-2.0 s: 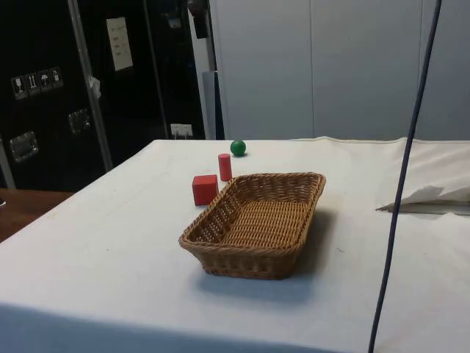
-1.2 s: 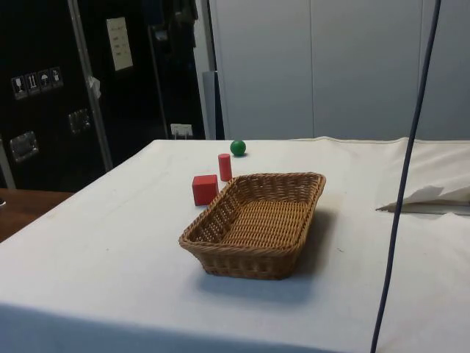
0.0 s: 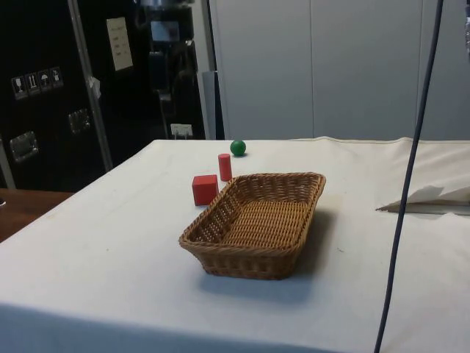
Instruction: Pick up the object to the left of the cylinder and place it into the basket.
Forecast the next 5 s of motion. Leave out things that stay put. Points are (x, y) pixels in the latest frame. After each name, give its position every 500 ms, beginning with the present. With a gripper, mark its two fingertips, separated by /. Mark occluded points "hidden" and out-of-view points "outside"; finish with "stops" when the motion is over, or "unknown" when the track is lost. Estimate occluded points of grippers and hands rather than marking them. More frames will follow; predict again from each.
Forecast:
red cube: (206, 190) (206, 190) (206, 190) (206, 190) (206, 190) (206, 190) (206, 190) (206, 189) (205, 186) (200, 177) (196, 166)
black two-finger gripper: (168, 113)/(188, 94) (173, 132)/(190, 113) (178, 153)/(192, 133) (185, 170)/(196, 148) (195, 179)/(203, 157) (202, 190)/(209, 168) (205, 194)/(212, 173) (206, 194)/(211, 179) (205, 191)/(209, 178) (202, 183)/(205, 170) (197, 172)/(201, 160)

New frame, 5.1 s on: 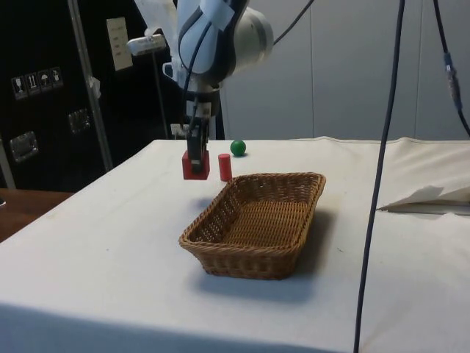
red cube: (196, 165) (193, 156) (190, 147) (191, 142) (192, 137) (195, 138) (198, 139) (207, 144) (227, 155) (242, 178) (250, 202)
black two-finger gripper: (197, 170)/(201, 158) (193, 161)/(197, 150) (190, 152)/(195, 141) (192, 147)/(197, 137) (194, 142)/(198, 132) (197, 143)/(201, 133) (201, 144)/(203, 134) (210, 149)/(211, 138) (231, 160)/(231, 148) (248, 183)/(245, 170) (256, 209)/(252, 194)

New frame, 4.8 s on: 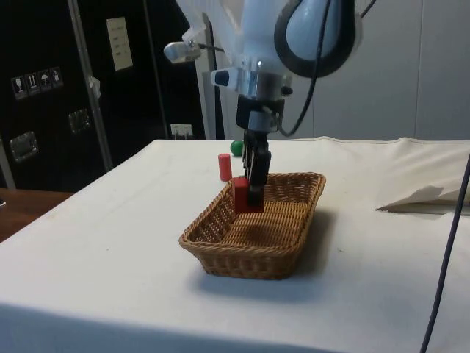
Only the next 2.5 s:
red cube: (248, 195) (253, 216) (254, 222) stops
black two-finger gripper: (254, 202)/(250, 188) (261, 223)/(256, 206) (263, 226)/(255, 203) (261, 222)/(253, 197) (252, 210)/(244, 187) (240, 197)/(234, 176)

